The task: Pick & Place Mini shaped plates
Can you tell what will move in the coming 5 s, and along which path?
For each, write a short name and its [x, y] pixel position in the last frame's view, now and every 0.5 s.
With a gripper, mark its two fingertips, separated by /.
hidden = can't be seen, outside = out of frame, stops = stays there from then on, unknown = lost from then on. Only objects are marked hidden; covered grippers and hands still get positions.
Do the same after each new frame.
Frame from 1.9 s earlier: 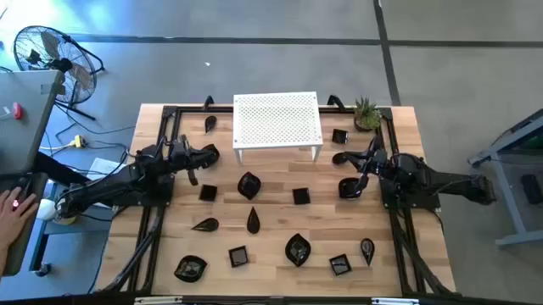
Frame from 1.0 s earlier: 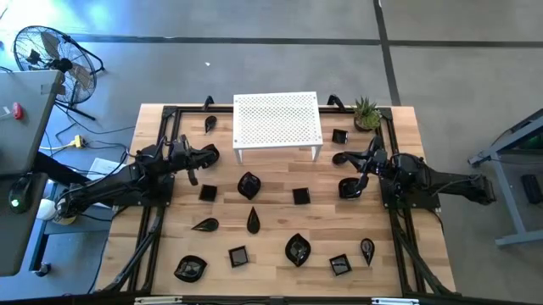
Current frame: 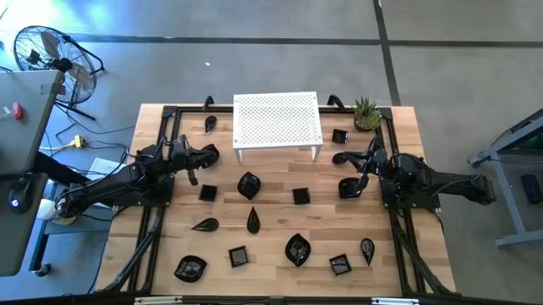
robot's right gripper: [344, 154]/[344, 153] [344, 154]/[344, 153] [344, 154]/[344, 153] [348, 148]/[348, 147] [349, 148]/[349, 148] [351, 143]/[351, 143] [343, 141]/[343, 141] [347, 144]/[348, 143] [342, 149]/[344, 144] [347, 150]/[348, 145] [347, 153]/[348, 149]

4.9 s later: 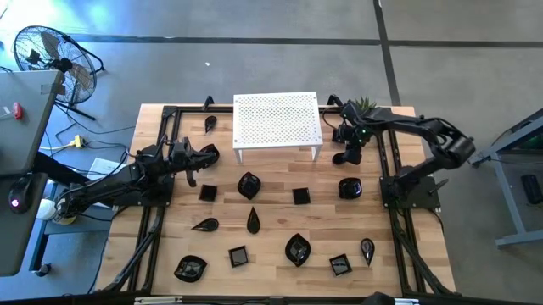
black teardrop-shaped mini plate: [343, 158] [345, 157] [347, 156] [349, 155] [328, 124] [296, 101] [265, 103] [260, 116] stops
robot's left gripper: [215, 157]/[215, 157] [216, 163]/[216, 163] [220, 162]/[220, 162] [220, 160]/[220, 160] [220, 160]/[220, 160] [220, 160]/[220, 160] [220, 160]/[220, 160] [220, 161]/[220, 161] [220, 162]/[220, 162] [228, 162]/[228, 162] [244, 153]/[244, 153]
robot's right gripper: [347, 153]/[348, 148] [346, 157]/[347, 153] [349, 154]/[349, 153] [357, 156]/[357, 156] [341, 147]/[341, 147] [296, 108]/[296, 108] [268, 111]/[268, 111] [267, 117]/[267, 117] [283, 120]/[283, 120] [304, 138]/[304, 138] [315, 141]/[315, 141]

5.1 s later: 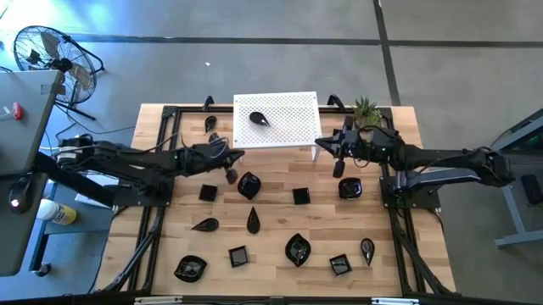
robot's left gripper: [245, 151]/[245, 151] [242, 144]/[242, 144] [240, 147]/[240, 147] [235, 141]/[235, 141] [239, 146]/[239, 146] [247, 142]/[247, 142] [261, 136]/[261, 136] [268, 124]/[270, 130] [269, 120]/[271, 125] [268, 118]/[269, 121] [268, 120]/[268, 120]
robot's right gripper: [315, 141]/[315, 141] [315, 141]/[315, 141] [315, 142]/[315, 142] [315, 145]/[315, 145] [315, 153]/[315, 153] [317, 156]/[317, 156] [318, 152]/[318, 152] stops

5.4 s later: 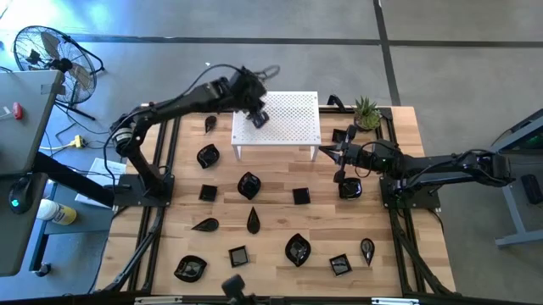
robot's left gripper: [263, 103]/[263, 103] [260, 103]/[260, 104] [247, 101]/[250, 103] [247, 102]/[250, 105] [247, 103]/[250, 105] [249, 106]/[249, 106] [252, 114]/[252, 114] [249, 114]/[249, 114] [247, 116]/[249, 116] [243, 113]/[247, 115] [246, 108]/[246, 108]

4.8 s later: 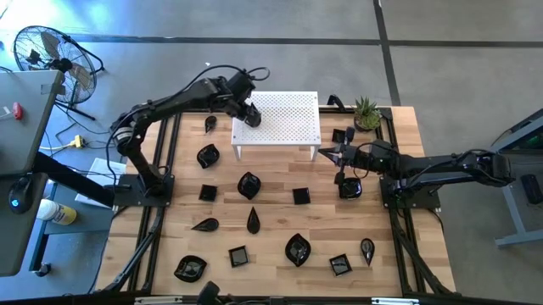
robot's left gripper: [244, 110]/[246, 111] [244, 106]/[244, 106] [248, 104]/[248, 105] [251, 100]/[251, 100] [251, 91]/[251, 91] [239, 108]/[239, 108] [231, 123]/[231, 123] [232, 132]/[232, 132] stops
robot's right gripper: [318, 151]/[318, 150] [318, 150]/[318, 150] [318, 150]/[318, 150] [318, 150]/[318, 150] [319, 148]/[319, 148] [320, 144]/[320, 144] [337, 168]/[340, 165] [357, 183]/[364, 183] [352, 185]/[358, 184] [306, 193]/[308, 188] [297, 190]/[298, 184]

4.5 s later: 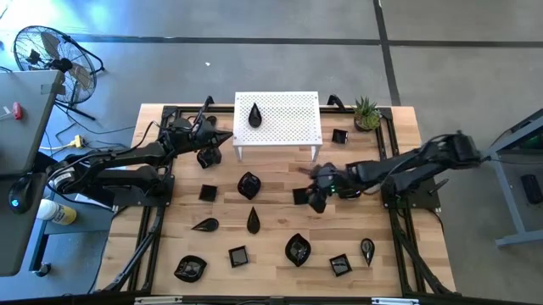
black square mini plate: [301, 196] [301, 197] [301, 198] [292, 191] [264, 155] [270, 131] [275, 113] stops
robot's right gripper: [305, 194]/[308, 188] [298, 191]/[298, 185] [301, 195]/[301, 193] [295, 193]/[295, 193] [271, 147]/[271, 147] [281, 113]/[281, 113] [285, 114]/[285, 114] [284, 112]/[288, 113] [307, 126]/[307, 126] [309, 178]/[309, 178] [313, 203]/[316, 199]

